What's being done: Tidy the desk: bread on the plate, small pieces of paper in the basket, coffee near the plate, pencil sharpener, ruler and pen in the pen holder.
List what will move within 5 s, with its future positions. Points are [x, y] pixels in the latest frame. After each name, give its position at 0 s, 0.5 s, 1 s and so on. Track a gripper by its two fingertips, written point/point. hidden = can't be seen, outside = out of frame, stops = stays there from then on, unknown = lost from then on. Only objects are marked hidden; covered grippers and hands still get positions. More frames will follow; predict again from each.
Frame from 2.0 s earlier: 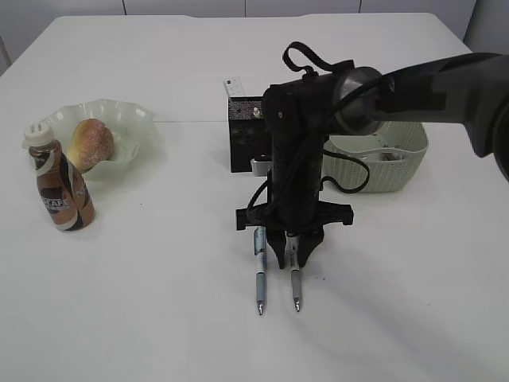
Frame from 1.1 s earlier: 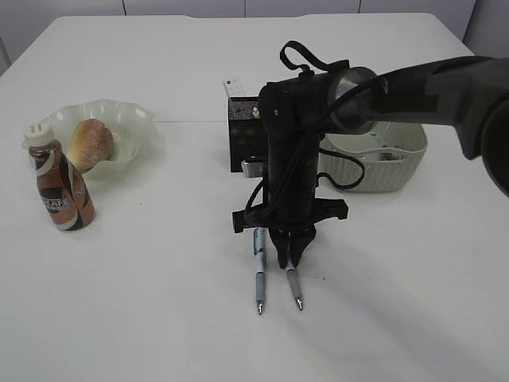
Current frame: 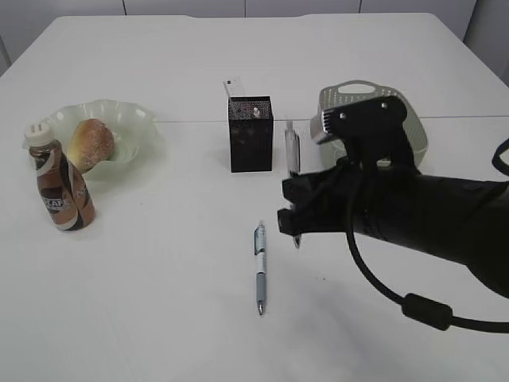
grey and white pen: [293, 185] [258, 55] [254, 59] [250, 74] [244, 103] [241, 120] stops
robot's right gripper: [292, 189]/[296, 187] [263, 64]/[268, 62] [265, 46]/[268, 44] [251, 69]/[254, 68] [242, 80]/[261, 75] [238, 61]/[260, 55] [260, 123]/[287, 124] [259, 201]/[283, 203] [249, 257]/[272, 256] [252, 260]/[274, 258] [253, 267]/[275, 265]

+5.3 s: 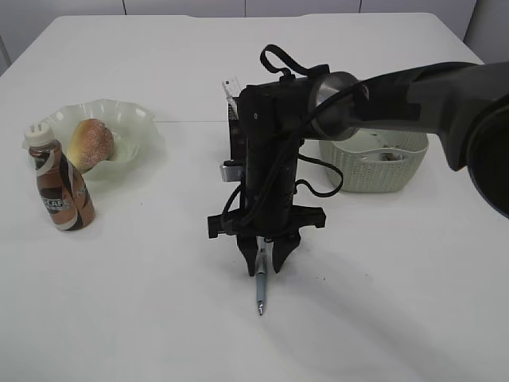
blue and white pen: [261, 267] [262, 268] [239, 207] [251, 177] [264, 147] [283, 50] [269, 23] [259, 57] [256, 85] [256, 107] [256, 107]
robot's right gripper: [254, 268]/[275, 266] [261, 270]/[270, 269] [241, 212]/[245, 211] [254, 120]/[259, 118] [271, 153]/[275, 150] [274, 42]/[279, 40] [276, 18]/[280, 17] [264, 72]/[267, 72] [263, 85]/[269, 83] [258, 87]/[278, 81] outside

